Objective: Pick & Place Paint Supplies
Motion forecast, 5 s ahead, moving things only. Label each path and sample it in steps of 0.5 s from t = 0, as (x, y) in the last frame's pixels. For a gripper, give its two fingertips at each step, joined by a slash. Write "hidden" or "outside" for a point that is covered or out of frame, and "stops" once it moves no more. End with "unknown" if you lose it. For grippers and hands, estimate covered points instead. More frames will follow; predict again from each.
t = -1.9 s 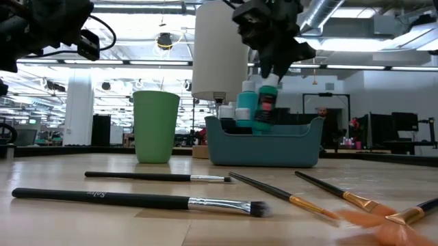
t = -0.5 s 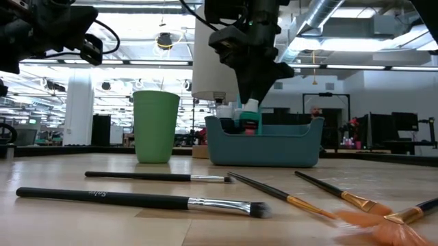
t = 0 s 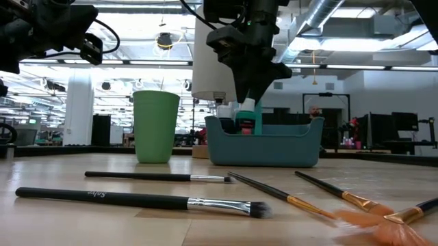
robot's left gripper: (97, 13)/(96, 13) (97, 13)/(96, 12) (97, 12)/(96, 12) (97, 12)/(96, 11) (97, 12)/(96, 11) (98, 13)/(97, 12) (103, 23)/(102, 22) (104, 22)/(103, 21) (105, 17)/(104, 16) (111, 46)/(110, 46) (109, 45)/(109, 44)
robot's right gripper: (241, 102)/(250, 106) (241, 108)/(250, 112) (240, 108)/(250, 112) (238, 107)/(251, 113) (246, 102)/(259, 107) (322, 72)/(331, 74) (424, 18)/outside outside outside outside outside

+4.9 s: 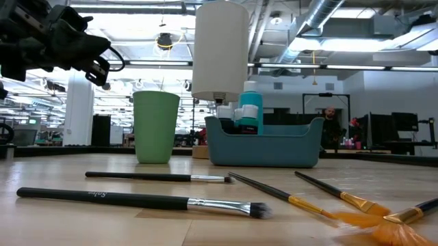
large blue paint bottle: hidden hidden hidden hidden (433, 78) (399, 79) (342, 82) (296, 92) (295, 100) (289, 112) (288, 114)
robot's left gripper: (109, 45)/(108, 44) (112, 47)/(112, 46) (113, 47)/(112, 46) (123, 74)/(123, 74) (122, 72)/(122, 72) (118, 70)/(118, 70) (120, 61)/(120, 60) (115, 52)/(115, 52) stops
robot's right gripper: outside outside outside outside outside (378, 39)/(384, 43) (328, 42)/(332, 48) (311, 63)/(315, 67) (305, 69)/(309, 73) (294, 81)/(298, 84) (291, 85)/(296, 88)

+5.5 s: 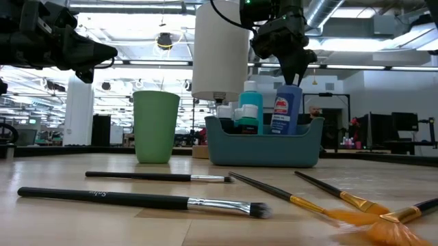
large blue paint bottle: (286, 116) (286, 120) (275, 122) stops
robot's right gripper: (289, 85)/(293, 88) (289, 89)/(294, 92) (283, 88)/(289, 93) (280, 86)/(287, 91) (298, 69)/(304, 76) (381, 38)/(392, 45) outside outside outside outside outside

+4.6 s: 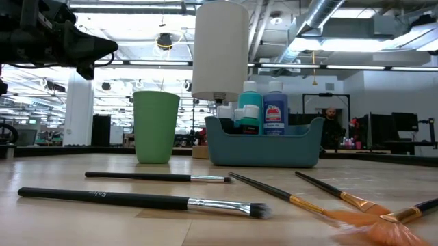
small red paint bottle: hidden hidden hidden hidden (437, 111) (361, 89) (305, 84) (289, 109) (275, 118) (268, 121) (267, 125)
robot's right gripper: outside outside outside outside outside (359, 63)/(366, 68) (304, 58)/(309, 63) (288, 89)/(292, 92) (273, 96)/(278, 100) (269, 100)/(275, 103) (268, 102)/(273, 105)

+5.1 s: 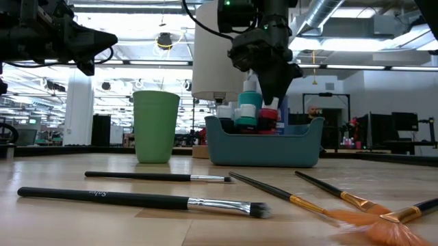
small red paint bottle: (267, 126) (266, 126) (265, 126) (266, 127) (270, 133) stops
robot's right gripper: (269, 104)/(274, 107) (267, 106)/(273, 109) (267, 106)/(273, 109) (266, 107)/(274, 109) (270, 111)/(278, 113) (268, 113)/(277, 115) (263, 112)/(274, 115) (261, 109)/(275, 113) (264, 91)/(277, 97) (344, 44)/(357, 49) outside

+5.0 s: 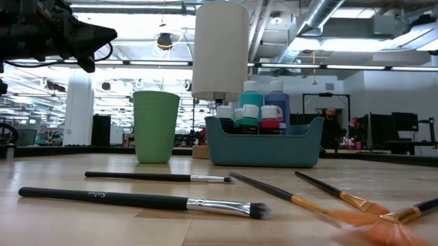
small green paint bottle: hidden hidden hidden hidden hidden hidden hidden hidden hidden (323, 73) (305, 101)
robot's right gripper: outside outside outside outside outside outside outside outside (369, 50)/(380, 56) (315, 48)/(323, 54) (297, 87)/(304, 90)

